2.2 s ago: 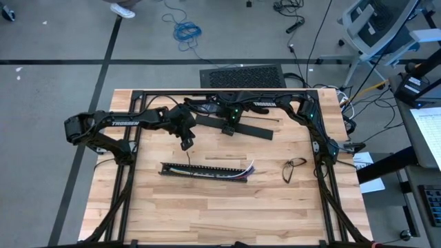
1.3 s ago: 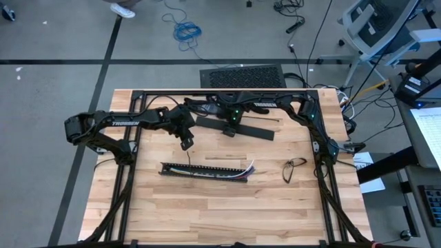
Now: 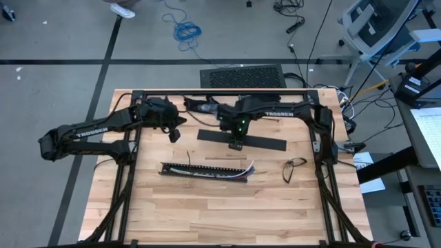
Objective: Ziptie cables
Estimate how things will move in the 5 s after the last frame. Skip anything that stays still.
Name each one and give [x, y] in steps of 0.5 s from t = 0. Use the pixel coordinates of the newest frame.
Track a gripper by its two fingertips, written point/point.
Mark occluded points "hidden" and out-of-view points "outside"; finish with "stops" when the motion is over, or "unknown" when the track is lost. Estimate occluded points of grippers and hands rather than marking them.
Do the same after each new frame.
flat black duct cover: [242, 140] [250, 163] [260, 169] [261, 173] [255, 176] [252, 176] stops
black zip tie: [189, 164] [189, 164] [190, 166] [190, 163] [190, 164] [189, 164] [190, 165] [192, 170] [199, 183] [203, 186] [203, 187]
robot's left gripper: [186, 120]/[186, 120] [185, 121]/[185, 121] [185, 122]/[185, 122] [184, 121]/[184, 121] [184, 121]/[184, 121] [187, 124]/[187, 124] [206, 145]/[206, 145] [216, 162]/[216, 162] [214, 168]/[214, 168] [216, 173]/[216, 173] [215, 174]/[215, 174]
robot's right gripper: [235, 143]/[237, 135] [241, 167]/[242, 158] [250, 173]/[251, 163] [253, 179]/[254, 168] [246, 178]/[249, 169] [246, 179]/[247, 170] stops

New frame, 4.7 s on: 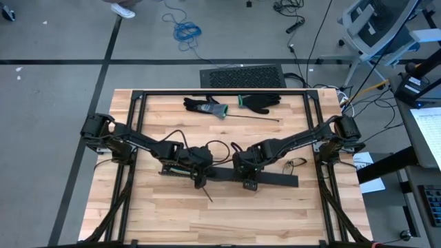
flat black duct cover: [252, 176] [250, 176] [247, 175] stops
robot's right gripper: [244, 181]/[246, 172] [241, 180]/[243, 170] [239, 178]/[241, 168] [240, 178]/[241, 168] [240, 175]/[242, 165] [239, 175]/[241, 165] [237, 177]/[239, 167] stops

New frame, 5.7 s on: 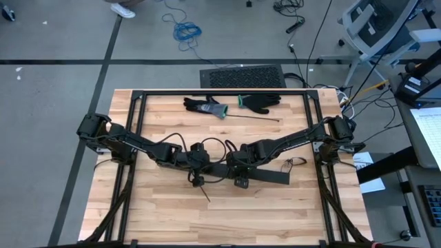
black zip tie: [200, 185] [199, 180] [196, 170] [195, 169] [195, 169] [194, 170] [197, 178] [201, 179] [201, 167] [199, 165] [189, 161]
robot's left gripper: [212, 167]/[212, 167] [213, 161]/[213, 161] [211, 149]/[211, 149] [210, 149]/[210, 149] [210, 150]/[210, 150] [208, 157]/[208, 157] [216, 165]/[216, 165] [224, 172]/[224, 172] [236, 169]/[236, 169] [235, 170]/[235, 170] [199, 151]/[199, 151]
robot's right gripper: [236, 176]/[238, 167] [235, 175]/[237, 166] [233, 173]/[235, 164] [233, 172]/[236, 163] [234, 173]/[237, 162] [242, 168]/[246, 157] [251, 154]/[257, 145] [271, 131]/[279, 125] [275, 126]/[283, 122] [277, 126]/[284, 121] [270, 149]/[275, 144]

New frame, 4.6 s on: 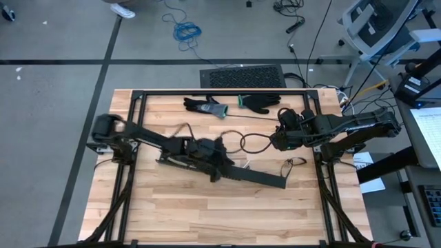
black zip tie: [198, 164] [187, 160] [187, 159] [187, 158] stops
robot's left gripper: [234, 165]/[234, 165] [192, 151]/[192, 151] [181, 143]/[181, 143] stops
robot's right gripper: [277, 126]/[284, 121] [259, 157]/[264, 151] [226, 169]/[230, 158] stops

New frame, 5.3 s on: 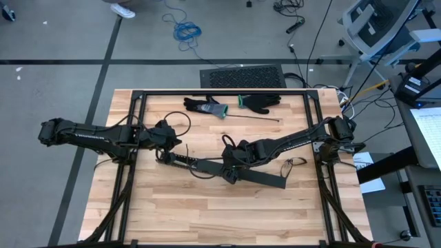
robot's left gripper: [181, 142]/[181, 142] [181, 142]/[181, 142] [181, 142]/[181, 142] [182, 149]/[182, 149] [186, 149]/[186, 149] [189, 150]/[189, 150] [189, 150]/[189, 150] [186, 165]/[186, 166] [178, 165]/[174, 175] [180, 162]/[178, 173] [175, 155]/[173, 167]
robot's right gripper: [224, 170]/[232, 158] [224, 170]/[232, 158] [224, 170]/[232, 158] [230, 176]/[236, 163] [235, 182]/[236, 179] [229, 181]/[231, 174] [227, 175]/[232, 161] [227, 174]/[232, 160] [229, 174]/[233, 160] [229, 174]/[233, 160] [240, 172]/[242, 158]

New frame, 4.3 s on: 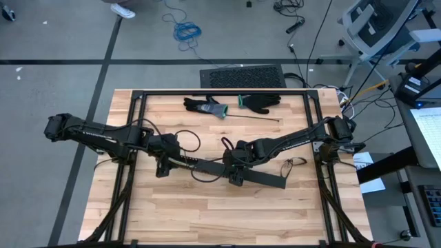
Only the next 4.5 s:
slotted black cable duct: [199, 166] [199, 166] [199, 166] [200, 163] [201, 160] stops
black zip tie: [185, 156] [187, 154] [186, 154] [188, 150] [190, 146] [191, 144] [192, 143] [192, 142] stops
robot's left gripper: [178, 157]/[177, 168] [185, 159]/[183, 170] [175, 157]/[174, 168] [177, 148]/[176, 160] [178, 146]/[176, 157] [189, 152]/[188, 164] [185, 144]/[181, 159] [182, 141]/[177, 156] [181, 142]/[176, 157] [182, 139]/[178, 154]

